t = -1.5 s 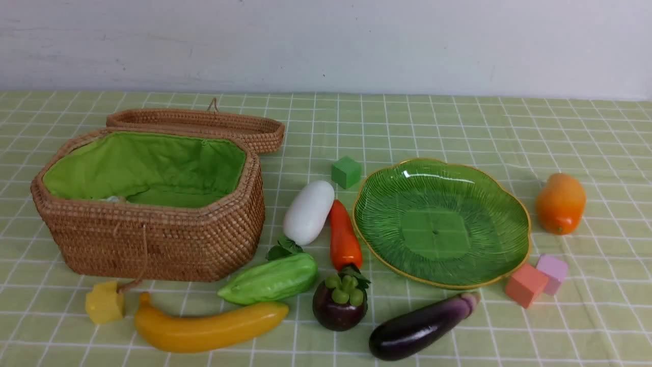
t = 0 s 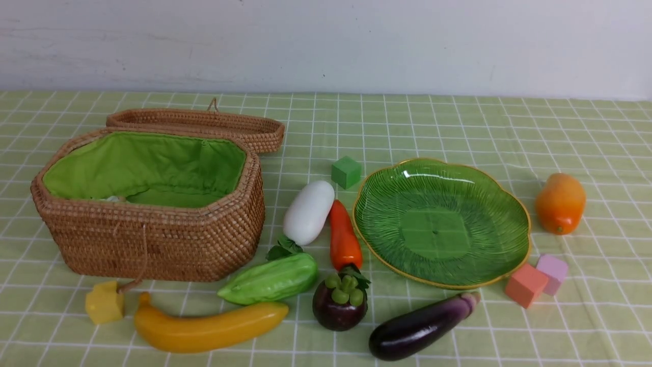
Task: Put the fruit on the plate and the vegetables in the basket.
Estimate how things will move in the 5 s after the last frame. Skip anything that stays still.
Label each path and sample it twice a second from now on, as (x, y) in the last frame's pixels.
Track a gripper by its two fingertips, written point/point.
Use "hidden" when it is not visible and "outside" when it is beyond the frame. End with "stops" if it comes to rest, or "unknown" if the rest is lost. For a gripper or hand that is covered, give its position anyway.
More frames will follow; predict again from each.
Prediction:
yellow banana: (207, 328) (207, 328) (207, 328) (207, 328) (207, 328) (207, 328) (207, 328) (207, 329) (207, 331) (207, 326) (248, 291)
robot's left gripper: outside outside outside (61, 281)/(61, 281) (194, 329)/(194, 329) (183, 327)/(183, 327) (199, 318)/(199, 319) (216, 312)/(221, 345) (214, 321)/(216, 363) (209, 337)/(210, 362) (248, 304)/(253, 333)

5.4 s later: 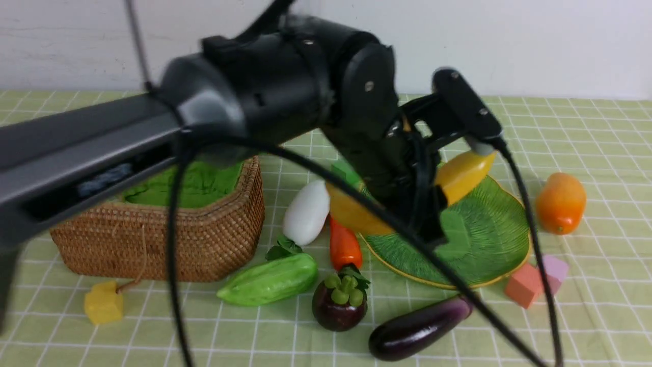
yellow banana: (411, 200) (448, 216) (445, 225) (441, 233) (438, 242) stops
green gourd: (271, 280) (271, 280) (271, 280) (271, 280) (271, 280) (267, 274) (265, 282) (263, 290) (256, 239) (134, 121) (123, 159)
robot's left gripper: (418, 199)/(432, 223) (462, 214)/(475, 233) (462, 176)/(494, 215) (355, 210)/(355, 210) (276, 249)/(296, 278) (276, 257)/(293, 290) (272, 261)/(295, 295) (268, 277)/(288, 305) (270, 234)/(297, 262) (120, 95)/(151, 126) (132, 147)/(156, 173)

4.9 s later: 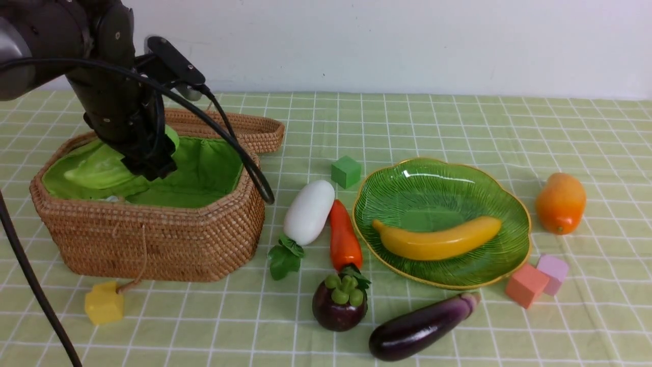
green gourd: (122, 160) (124, 156) (151, 181) (171, 200) hidden hidden hidden hidden hidden (175, 200) (175, 200)
white radish with leaves: (305, 221) (305, 221) (305, 221) (305, 221) (305, 221) (305, 221) (302, 221) (300, 222) (301, 214) (287, 134) (171, 114)
robot's left gripper: (132, 149)/(156, 174) (134, 141)/(158, 166) (127, 130)/(157, 161) (196, 140)/(214, 150) (320, 235)/(332, 242) (309, 191)/(341, 211) (300, 195)/(329, 217) (293, 209)/(325, 228) (294, 209)/(324, 226) (301, 119)/(340, 134) (151, 89)/(181, 125)

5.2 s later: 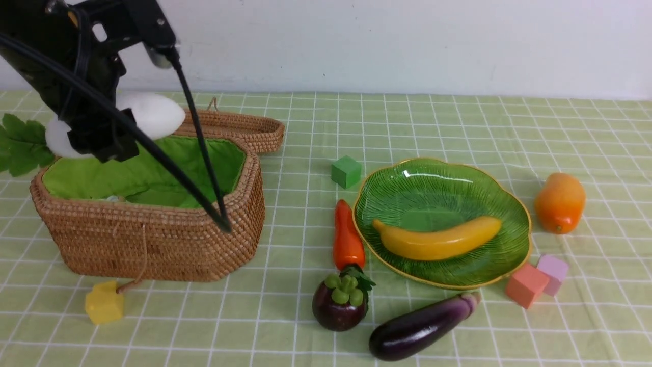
green gourd: (175, 200) (178, 202) (185, 203) stops
white radish with leaves: (101, 128) (134, 141) (153, 174) (159, 190) stops
robot's left gripper: (111, 115)/(130, 154) (141, 116)/(163, 152) (150, 116)/(184, 133) (310, 237)/(310, 237) (261, 196)/(261, 196) (121, 257)/(121, 257) (156, 245)/(156, 245) (156, 249)/(156, 249) stops
robot's right gripper: outside outside outside outside outside (464, 264)/(467, 262) (360, 284)/(396, 269) (309, 298)/(365, 281) (310, 326)/(362, 309) (306, 317)/(351, 302) (306, 318)/(351, 301)

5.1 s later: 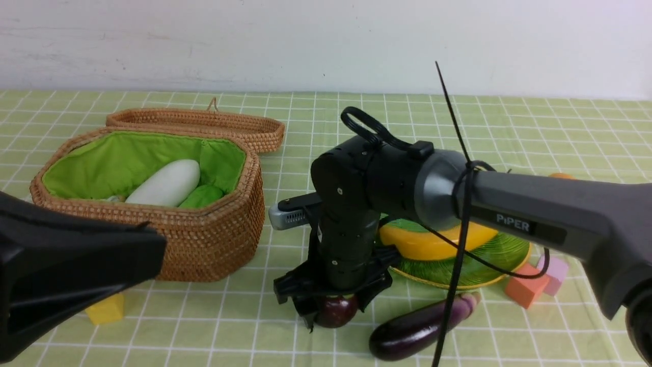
purple mangosteen: (333, 302) (375, 214) (449, 171) (446, 208) (424, 213) stops
purple eggplant: (421, 327) (421, 327) (421, 327) (421, 327) (421, 327) (421, 327) (422, 329) (411, 315) (323, 205) (168, 75) (169, 158)
robot's left gripper: (157, 251)/(157, 251) (157, 252)/(157, 252) (157, 252)/(157, 252) (156, 256)/(156, 256) (154, 267)/(154, 267) (145, 297)/(145, 297) (136, 328)/(136, 328) (136, 328)/(136, 328) (81, 205)/(81, 205) outside outside
robot's right gripper: (310, 320)/(355, 303) (374, 198)/(422, 187) (425, 180)/(468, 177) (438, 185)/(479, 182) (446, 312)/(448, 295) (432, 352)/(415, 294) (427, 360)/(410, 313) (432, 362)/(419, 330) (298, 202)/(318, 176) (136, 75)/(164, 58) (133, 123)/(174, 89)

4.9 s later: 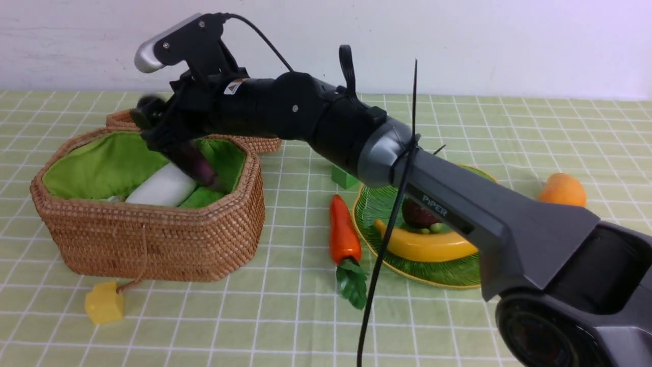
purple eggplant: (175, 145) (143, 211) hidden hidden hidden hidden hidden hidden hidden hidden hidden
orange carrot with leaves: (346, 249) (346, 249) (346, 249) (346, 249) (346, 249) (346, 249) (343, 249) (331, 249) (331, 233) (300, 171) (163, 86)
robot's left gripper: outside outside (110, 228)/(110, 228) (111, 239)/(111, 239) (112, 241)/(112, 241) (112, 241)/(112, 241) (112, 241)/(112, 241) (112, 241)/(112, 241) (112, 241)/(112, 241) (108, 237)/(108, 237) outside
robot's right gripper: (138, 118)/(175, 91) (180, 106)/(206, 85) (325, 161)/(329, 160) (319, 233)/(360, 229) (315, 239)/(356, 235) (311, 237)/(352, 232) (314, 246)/(356, 238) (308, 247)/(348, 240) (312, 252)/(340, 246) (309, 163)/(341, 157) (146, 107)/(178, 92)

